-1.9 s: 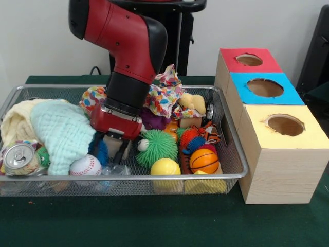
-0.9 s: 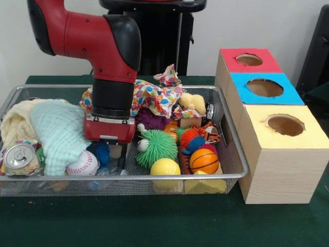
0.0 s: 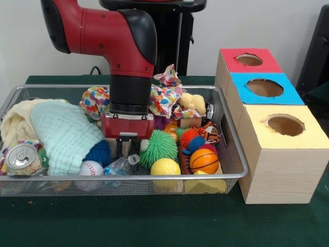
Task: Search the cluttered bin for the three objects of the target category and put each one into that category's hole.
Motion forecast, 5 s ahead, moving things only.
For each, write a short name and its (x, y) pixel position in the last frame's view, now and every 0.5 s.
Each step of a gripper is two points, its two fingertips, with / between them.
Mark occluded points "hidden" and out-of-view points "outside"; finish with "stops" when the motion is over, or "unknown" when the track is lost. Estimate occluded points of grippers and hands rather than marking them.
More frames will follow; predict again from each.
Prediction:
crushed clear plastic bottle: (119, 170) (122, 160) (124, 159) (126, 161) stops
gripper: (128, 171)/(122, 171) (129, 155)/(129, 155) (129, 140)/(129, 140) (130, 125)/(130, 125) (149, 123)/(139, 122) (156, 126)/(135, 125) (160, 135)/(142, 134) (131, 136)/(112, 135) (107, 135)/(87, 134) (133, 137)/(117, 137) (170, 134)/(158, 134)

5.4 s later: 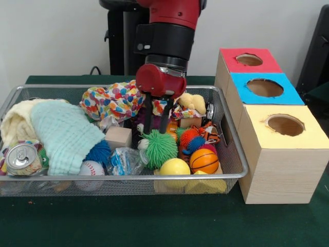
gripper: (157, 132)/(146, 133) (103, 128)/(89, 128) (116, 133)/(107, 134) (137, 135)/(130, 137) (123, 134)/(115, 135) (120, 138)/(111, 139) (120, 140)/(112, 141) (121, 142)/(113, 143) (122, 144)/(114, 145) (125, 149)/(117, 150) (127, 153)/(118, 153)

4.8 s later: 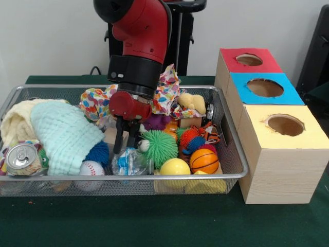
crushed clear plastic bottle: (131, 166) (132, 167) (133, 171) (132, 174) (132, 175) (129, 175) (131, 164) (101, 145) (82, 117) (128, 109) (183, 99)
gripper: (127, 152)/(119, 153) (125, 153)/(117, 153) (129, 158)/(121, 158) (127, 164)/(120, 164) (130, 164)/(125, 164) (128, 164)/(127, 164) (130, 153)/(129, 153) (92, 132)/(90, 131) (87, 103)/(83, 103) (136, 95)/(132, 95) (199, 84)/(196, 84)

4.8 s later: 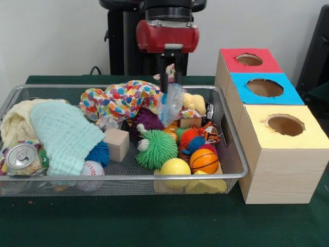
crushed clear plastic bottle: (170, 104) (214, 85) (243, 62) (269, 48) (282, 51) (274, 61) (259, 69) (257, 68) (259, 68) (263, 69) (266, 72)
gripper: (178, 90)/(174, 90) (218, 74)/(215, 74) (242, 49)/(238, 49) (271, 33)/(267, 33) (289, 36)/(286, 37) (275, 51)/(272, 51) (261, 59)/(258, 59) (254, 60)/(251, 60) (258, 59)/(255, 60) (262, 61)/(259, 61) (266, 63)/(263, 63)

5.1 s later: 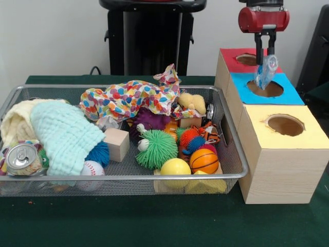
crushed clear plastic bottle: (266, 72) (268, 73) (273, 81) (269, 85) stops
gripper: (267, 63)/(264, 63) (269, 65)/(266, 65) (278, 71)/(263, 71) (279, 71)/(264, 72) (274, 71)/(259, 72) (267, 69)/(259, 69) (264, 66)/(264, 66) (264, 66)/(264, 66) (272, 65)/(255, 66) (263, 66)/(263, 66) (260, 67)/(260, 67)

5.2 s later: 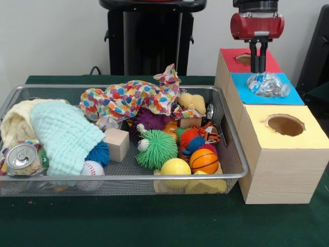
crushed clear plastic bottle: (268, 85) (269, 86) (277, 86) (282, 87) stops
gripper: (257, 71)/(257, 71) (255, 82)/(255, 82) (254, 87)/(254, 87) (257, 104)/(257, 104) (256, 98)/(256, 98) (242, 69)/(242, 69) (244, 53)/(244, 53) (269, 49)/(269, 49) (302, 49)/(302, 49) (310, 55)/(310, 55) (300, 63)/(300, 63)

